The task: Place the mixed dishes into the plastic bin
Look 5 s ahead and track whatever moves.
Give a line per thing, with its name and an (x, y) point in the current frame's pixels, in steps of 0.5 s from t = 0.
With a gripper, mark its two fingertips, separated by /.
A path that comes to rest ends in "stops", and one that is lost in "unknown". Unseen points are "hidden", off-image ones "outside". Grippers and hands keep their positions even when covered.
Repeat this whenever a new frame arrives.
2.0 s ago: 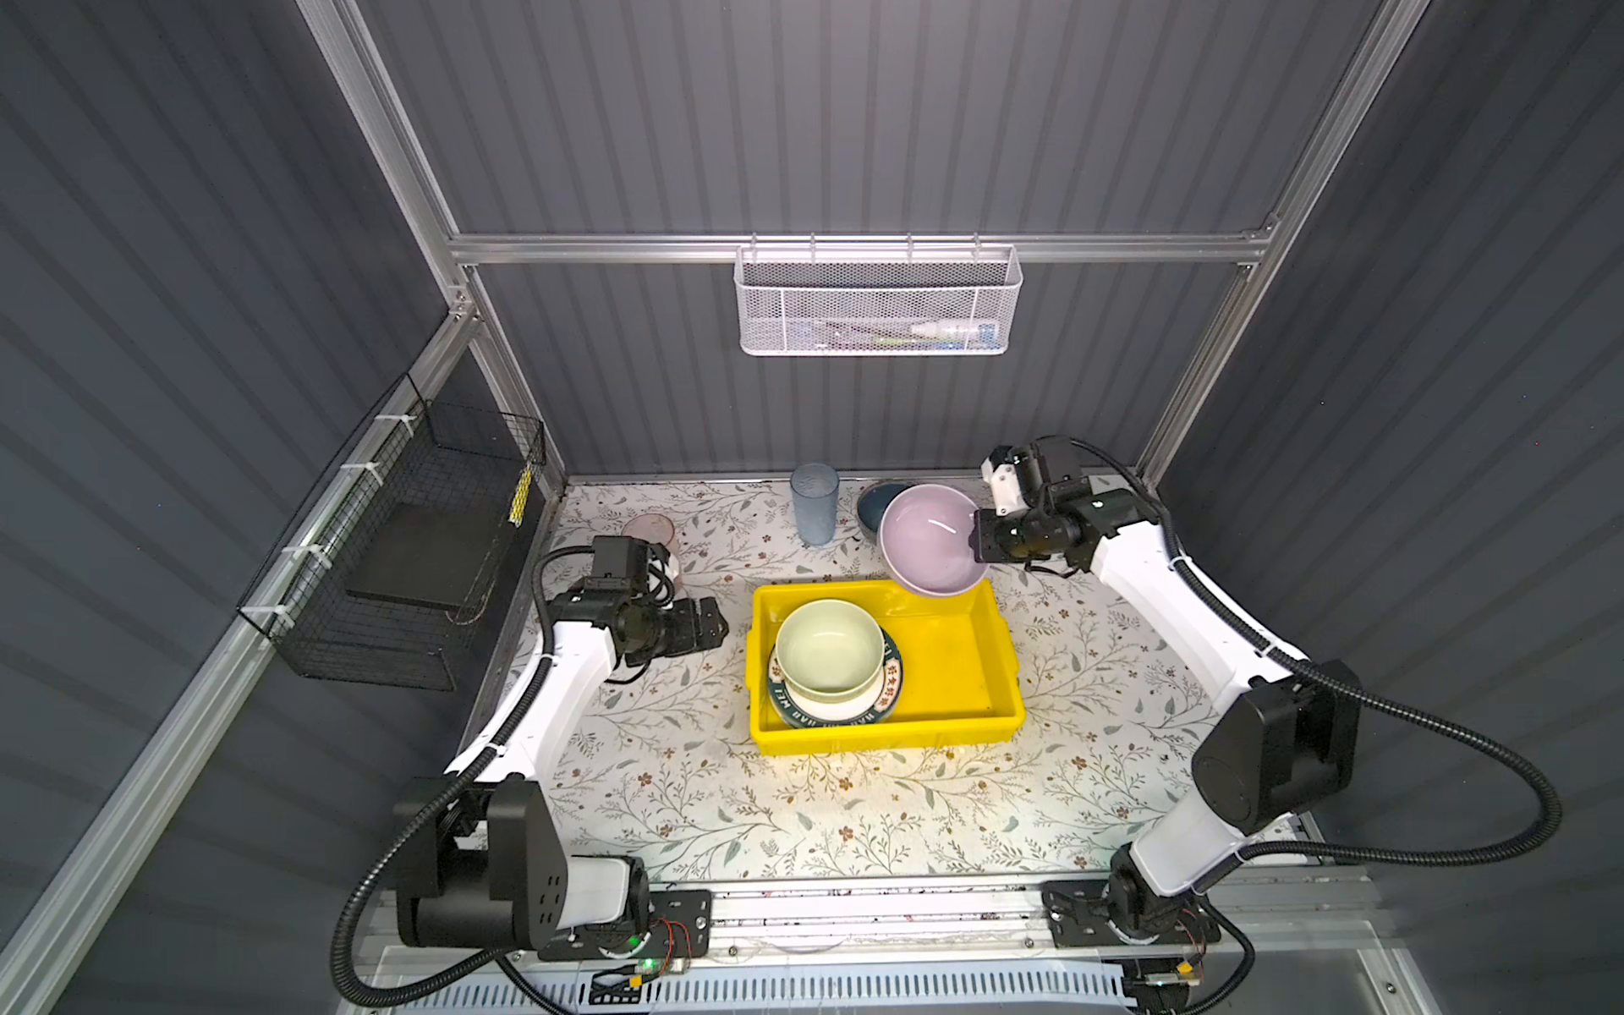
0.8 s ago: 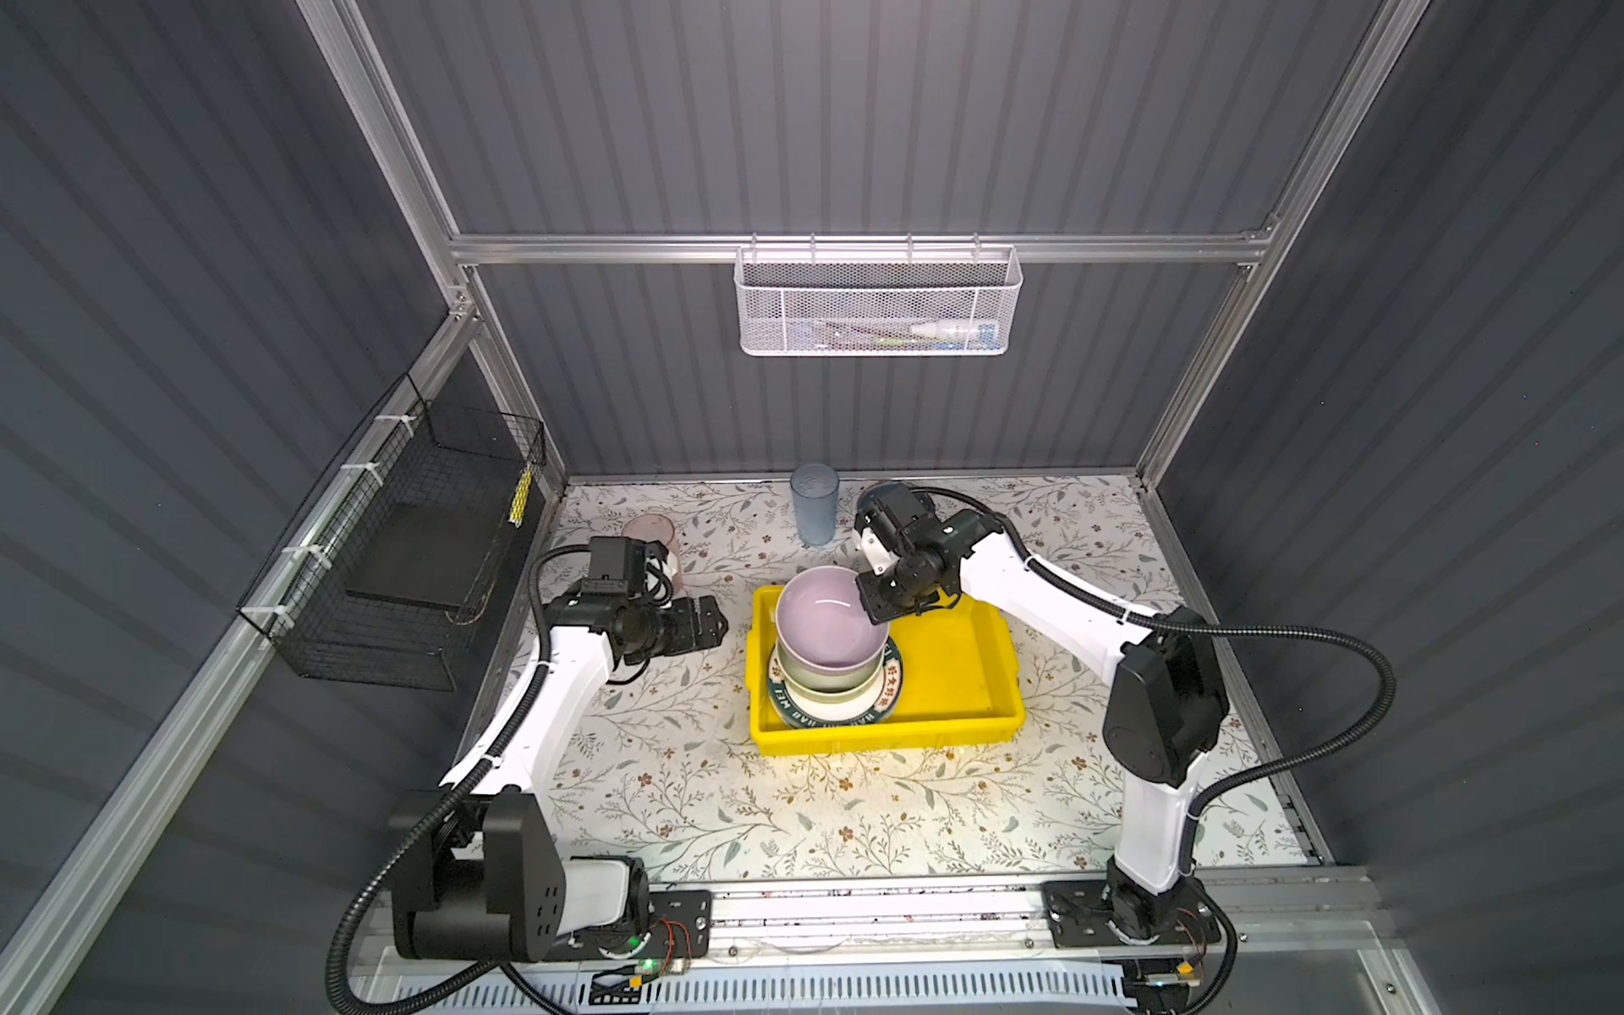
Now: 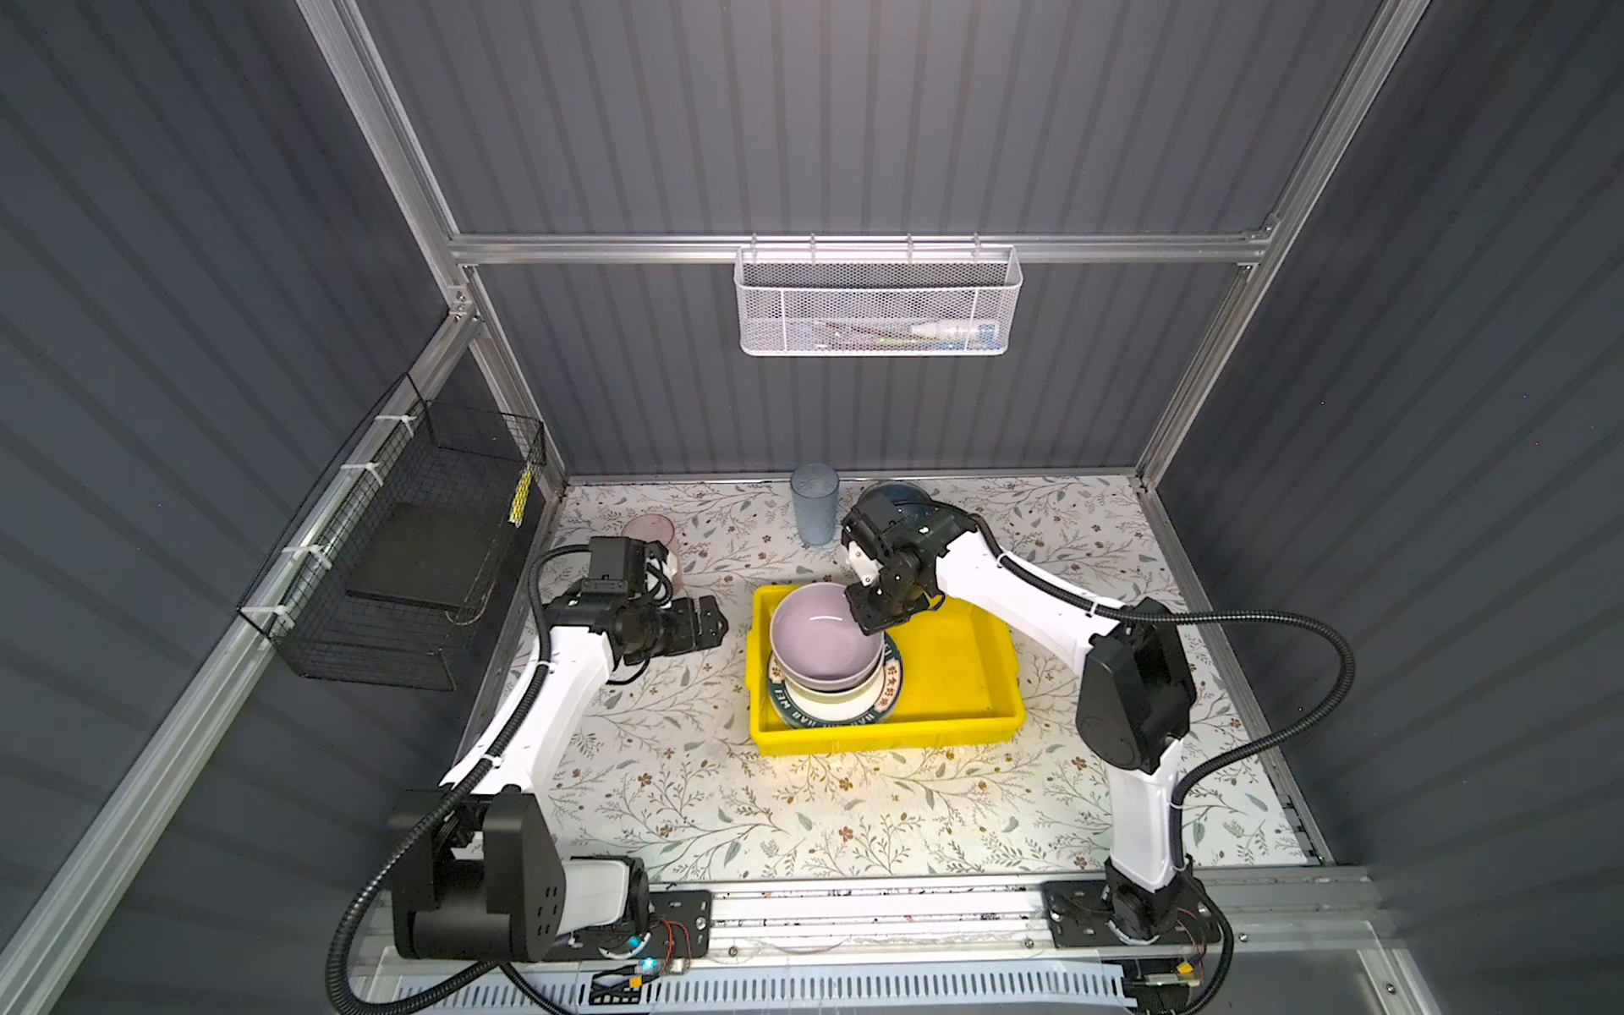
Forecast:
robot's right gripper: (860, 621)/(864, 619) (861, 621)/(865, 619) (864, 620)/(872, 618) (860, 612)/(876, 606) (867, 616)/(874, 614) (865, 620)/(875, 617) (888, 561)/(925, 555) (932, 512)/(965, 515) (914, 500)/(941, 506) (925, 511)/(940, 516) (940, 525)/(942, 526)

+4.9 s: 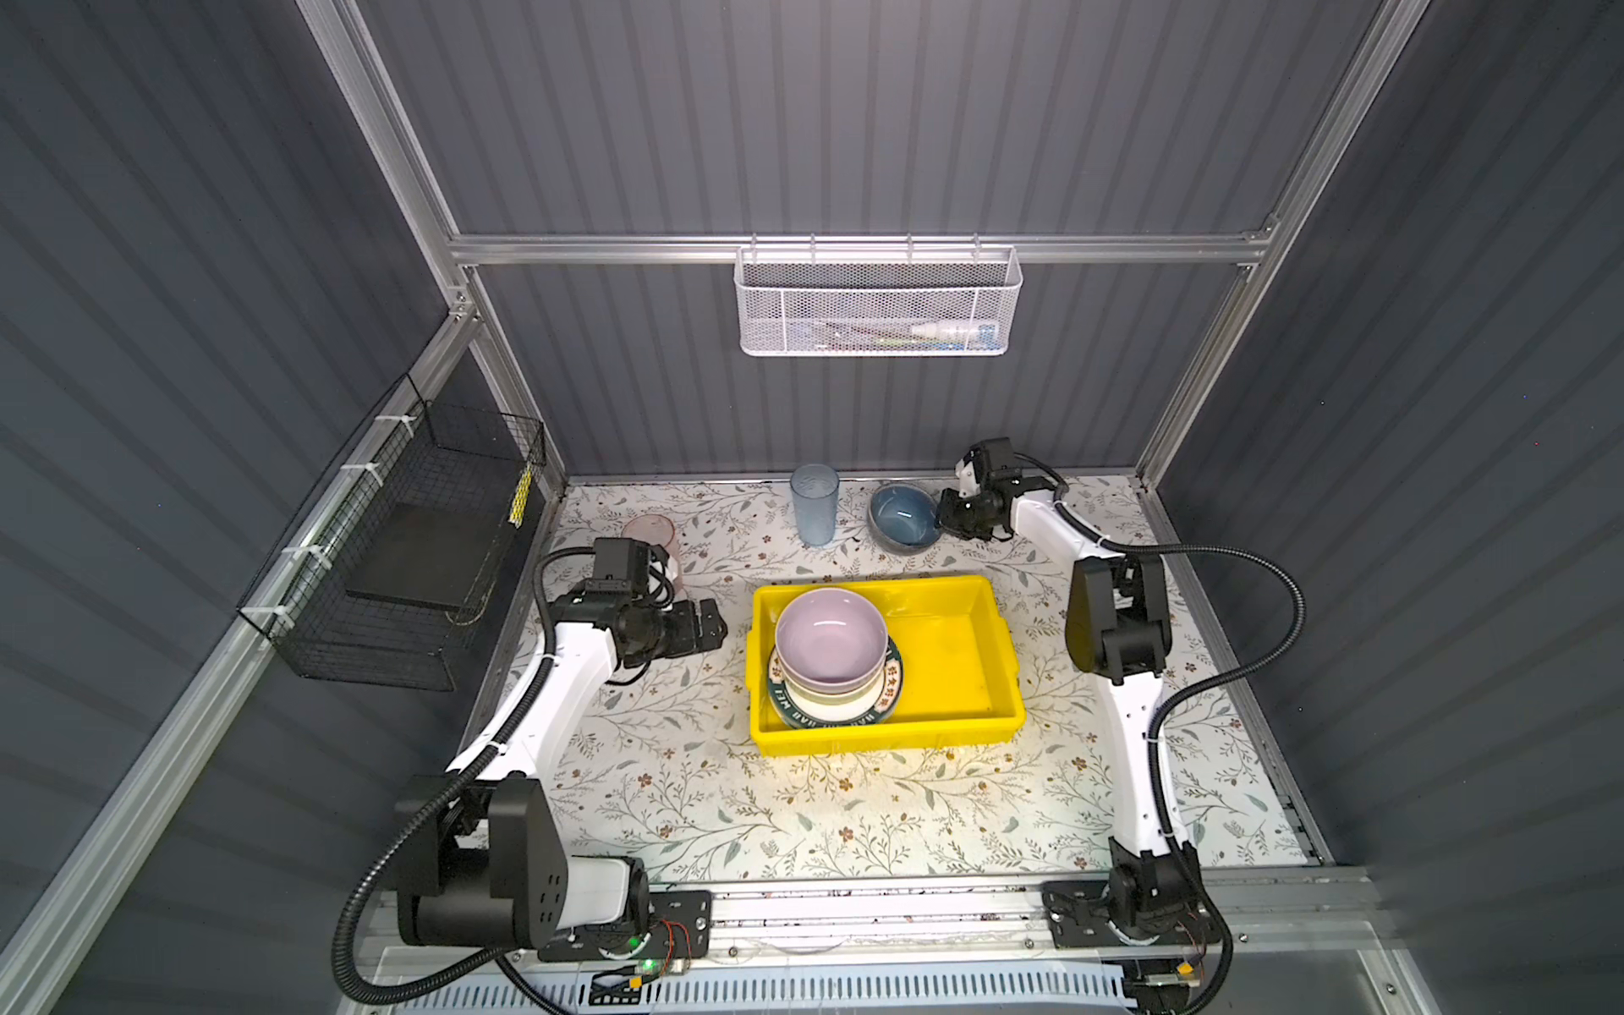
dark blue bowl: (906, 518) (925, 534) (965, 515) (956, 527) (893, 582) (841, 609) (827, 624) (828, 630) stops
robot's right gripper: (936, 518)/(939, 519) (956, 541)/(957, 542) (1001, 516)/(1003, 517) (990, 528)/(993, 528) (924, 563)/(927, 563) (862, 588)/(865, 587) (859, 601)/(862, 600) (860, 611)/(863, 610) (855, 611)/(863, 607) (849, 614)/(866, 606) (857, 608)/(884, 597)

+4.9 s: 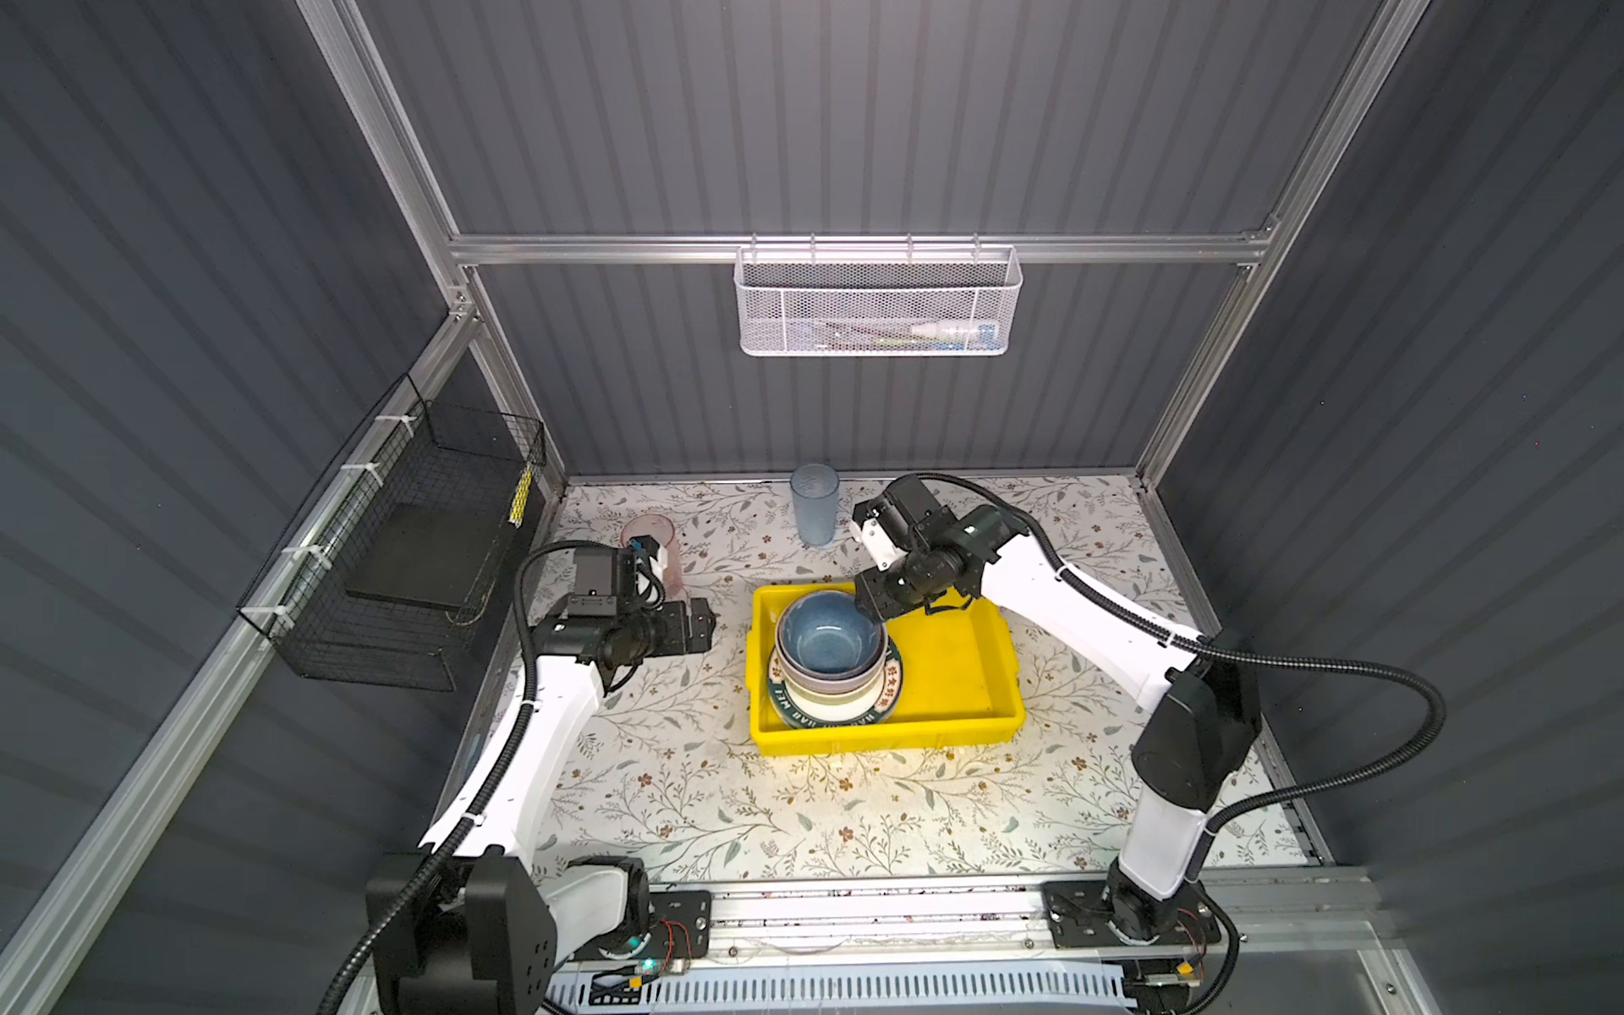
translucent pink cup: (655, 556) (655, 556) (655, 556) (655, 556) (660, 561) (663, 558) (676, 558) (702, 545) (747, 523) (804, 542) (827, 552)
robot's left gripper: (649, 621)/(710, 617) (638, 618)/(697, 609) (613, 558)/(657, 550) (611, 552)/(644, 549) (620, 562)/(635, 560) (633, 558)/(635, 557) (646, 559)/(648, 558) (668, 546)/(670, 546) (718, 522)/(721, 522) (765, 547)/(768, 547) (813, 553)/(816, 553)
robot's right gripper: (855, 606)/(881, 596) (883, 634)/(921, 620) (911, 666)/(954, 650) (920, 680)/(964, 663) (922, 682)/(966, 668) (925, 682)/(970, 668) (928, 679)/(974, 666) (938, 671)/(978, 660) (931, 602)/(964, 592) (873, 553)/(906, 542) (854, 539)/(889, 528)

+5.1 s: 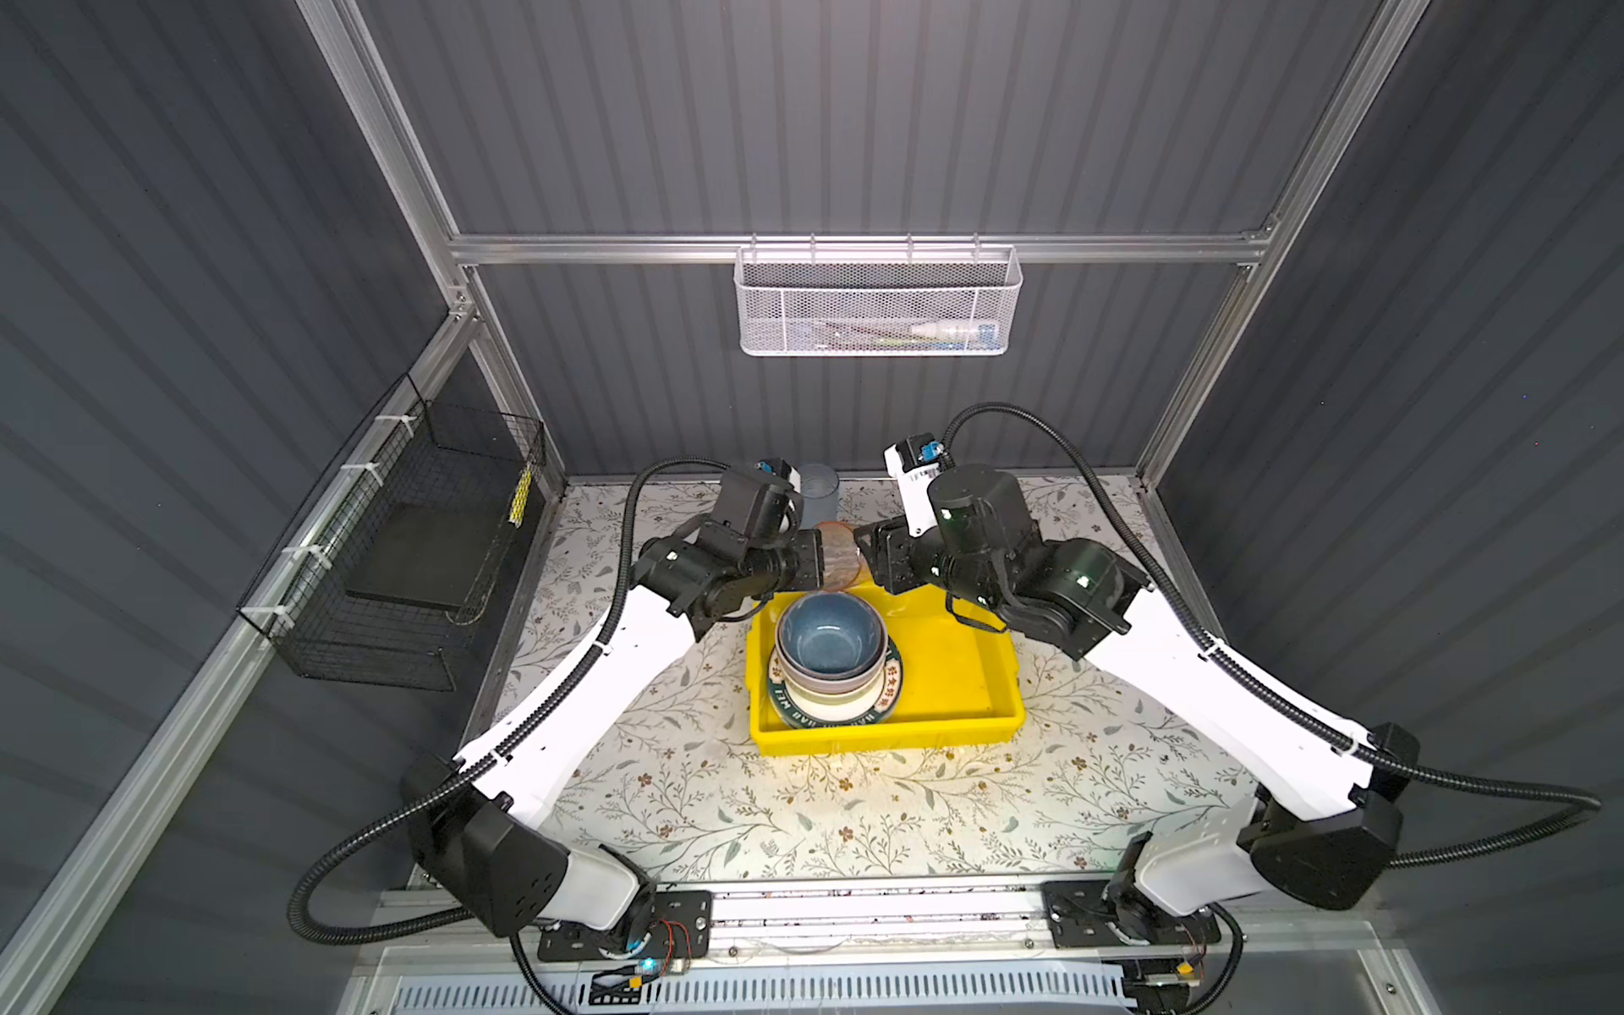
translucent pink cup: (830, 553) (850, 556) (853, 559) (859, 563) (878, 569) (918, 580) (957, 607) stops
robot's left gripper: (815, 554)/(818, 554) (833, 554)/(836, 554) (831, 554)/(834, 554) (838, 558)/(847, 558) (842, 575)/(867, 576) (836, 584)/(874, 587) (785, 580)/(842, 586) (741, 584)/(799, 584) stops
robot's right gripper: (856, 538)/(890, 527) (861, 546)/(888, 538) (872, 546)/(885, 543) (892, 552)/(894, 551) (908, 558)/(910, 557) (950, 569)/(952, 569) (984, 598)/(986, 598) (983, 602)/(985, 602) (988, 593)/(989, 592) (983, 586)/(994, 584) (981, 576)/(1006, 573)

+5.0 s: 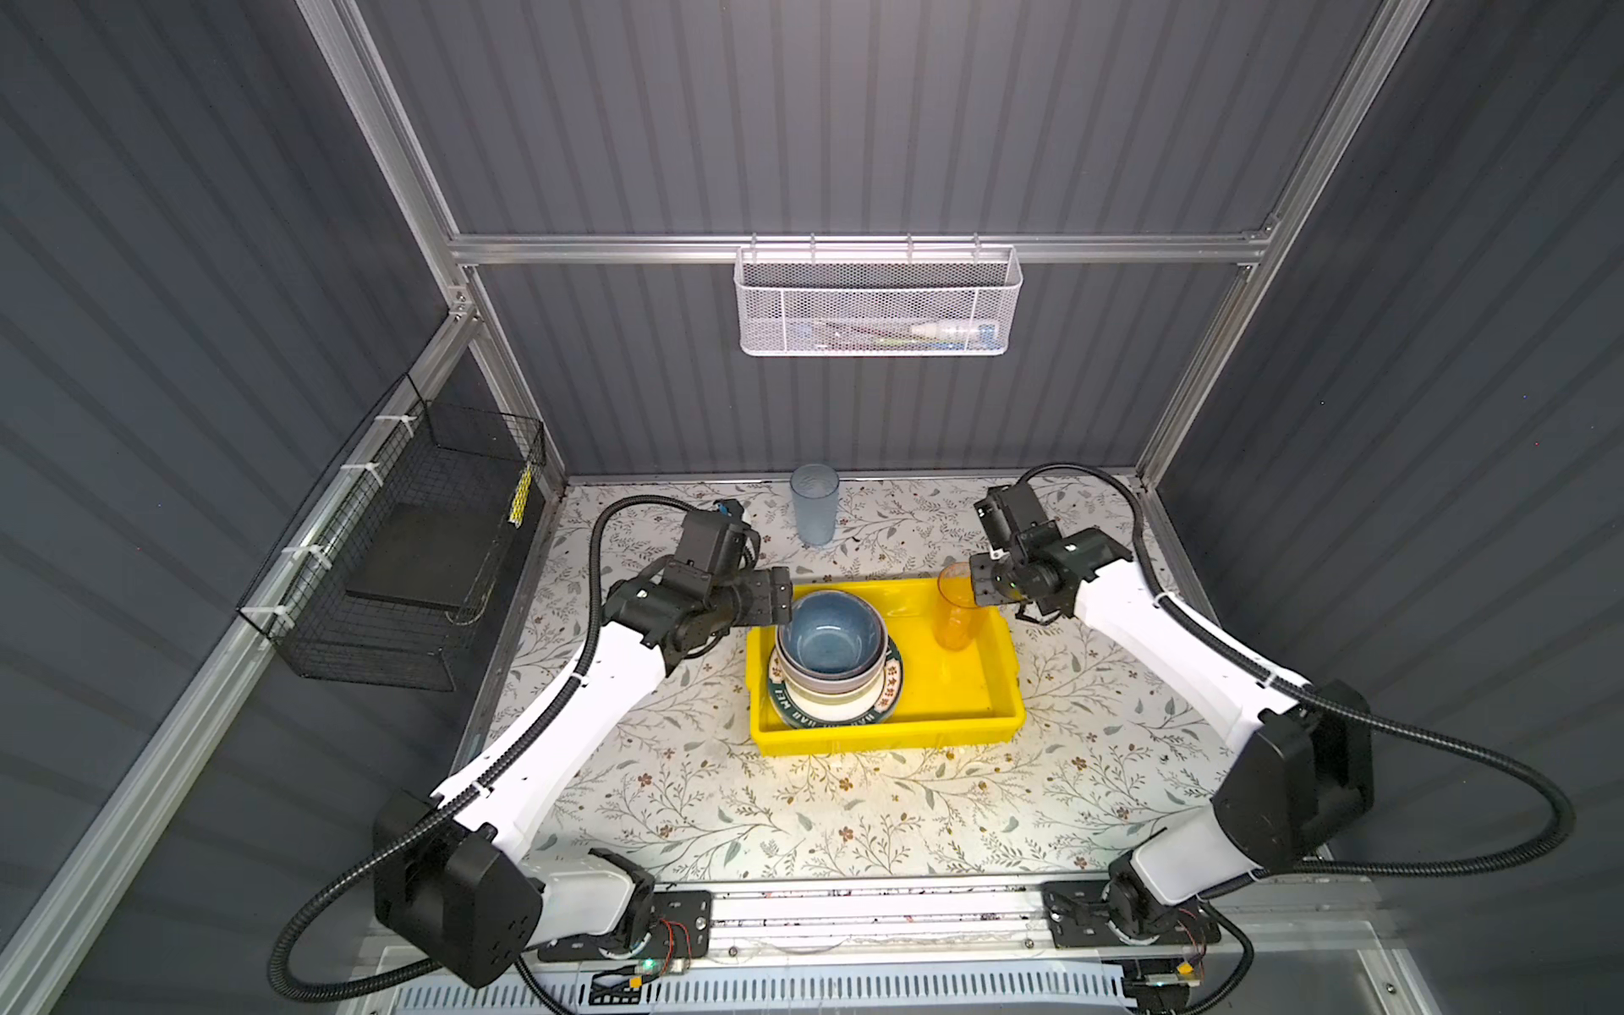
translucent blue cup: (815, 502) (815, 502) (815, 502) (815, 502) (815, 502) (815, 502) (811, 508) (814, 502) (813, 479) (857, 511) (866, 529)
robot's left gripper: (730, 588)/(788, 586) (745, 533)/(793, 530) (759, 505)/(795, 501) (779, 507)/(811, 503) (781, 494)/(814, 490) (779, 486)/(807, 480) (785, 496)/(796, 493) (786, 505)/(788, 505) (773, 473)/(775, 472) (827, 510)/(831, 510) (836, 529)/(839, 530)
robot's right gripper: (981, 575)/(1006, 573) (984, 594)/(1035, 588) (978, 641)/(1030, 627) (975, 650)/(1026, 637) (970, 657)/(1020, 646) (970, 660)/(1019, 649) (971, 664)/(1020, 655) (971, 663)/(1019, 656) (955, 625)/(1000, 615) (917, 574)/(957, 563) (899, 550)/(932, 545)

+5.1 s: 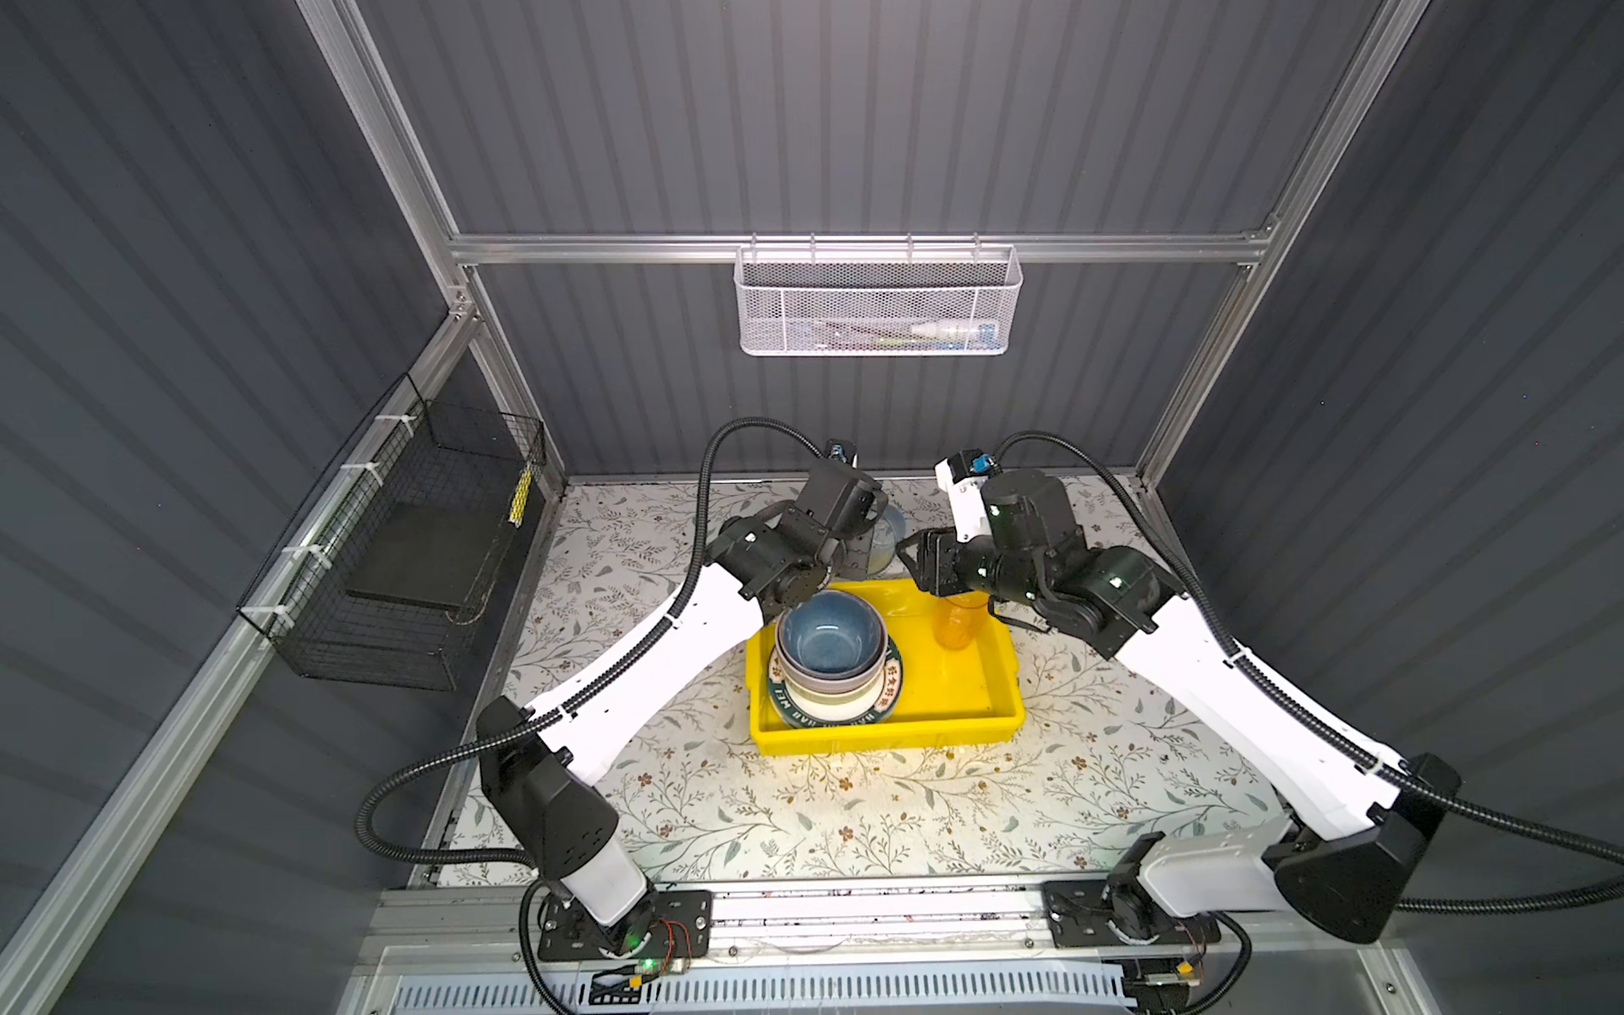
translucent blue cup: (868, 533) (864, 534) (860, 535) (861, 536) (866, 541) (875, 549) (891, 568) (923, 617) (958, 661) (974, 678) (984, 680)
robot's left gripper: (837, 529)/(840, 530) (830, 533)/(833, 533) (827, 530)/(830, 531) (831, 530)/(835, 531) (836, 531)/(846, 533) (846, 536)/(869, 542) (844, 565)/(891, 584) (791, 565)/(848, 581) (709, 581)/(774, 586) (661, 596)/(726, 592) (657, 596)/(723, 591)
robot's right gripper: (898, 550)/(929, 545) (893, 551)/(922, 546) (886, 549)/(915, 544) (870, 537)/(892, 533) (882, 536)/(893, 534) (899, 542)/(902, 541) (914, 564)/(917, 564) (953, 597)/(956, 597) (992, 663)/(995, 663) (998, 673)/(1001, 672) (1002, 676)/(1005, 675)

